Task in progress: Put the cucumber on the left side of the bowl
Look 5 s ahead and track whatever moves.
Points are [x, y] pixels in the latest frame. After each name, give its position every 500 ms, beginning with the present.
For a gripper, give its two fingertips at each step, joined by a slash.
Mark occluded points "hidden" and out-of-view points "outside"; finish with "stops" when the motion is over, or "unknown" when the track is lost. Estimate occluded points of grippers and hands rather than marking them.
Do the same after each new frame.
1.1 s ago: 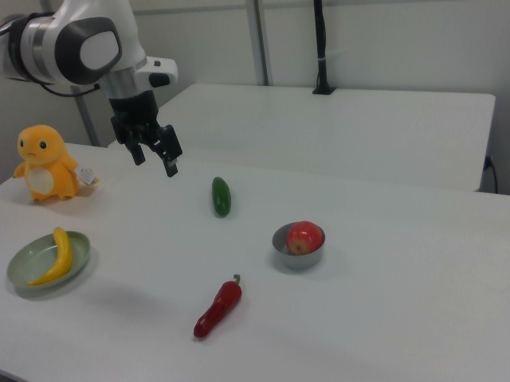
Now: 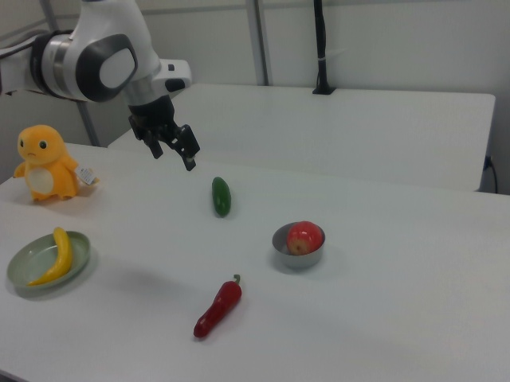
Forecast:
green cucumber: [222, 196] [222, 196] [222, 196] [222, 196] [222, 196] [222, 196] [221, 195] [218, 190] [215, 186] [223, 204] [234, 222]
gripper: [194, 167]/[164, 157] [209, 166]/[178, 158] [224, 177]/[193, 174] [236, 192]/[205, 193] [235, 194]/[204, 195] [236, 188]/[205, 195] [240, 197]/[212, 204] [237, 204]/[222, 208] [231, 195]/[216, 200] [232, 209]/[215, 214] [250, 239]/[232, 242]

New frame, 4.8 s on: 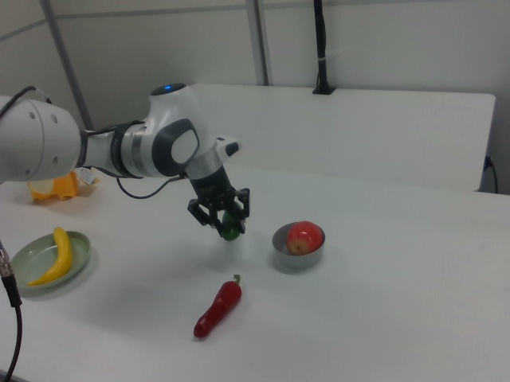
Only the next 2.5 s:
green cucumber: [229, 217] [244, 230] [251, 240] [254, 247] [256, 254] [257, 254]
gripper: [245, 231]/[227, 234] [258, 245]/[239, 247] [272, 256]/[249, 258] [278, 249]/[240, 253] [237, 182]/[204, 171] [174, 171]/[146, 159]

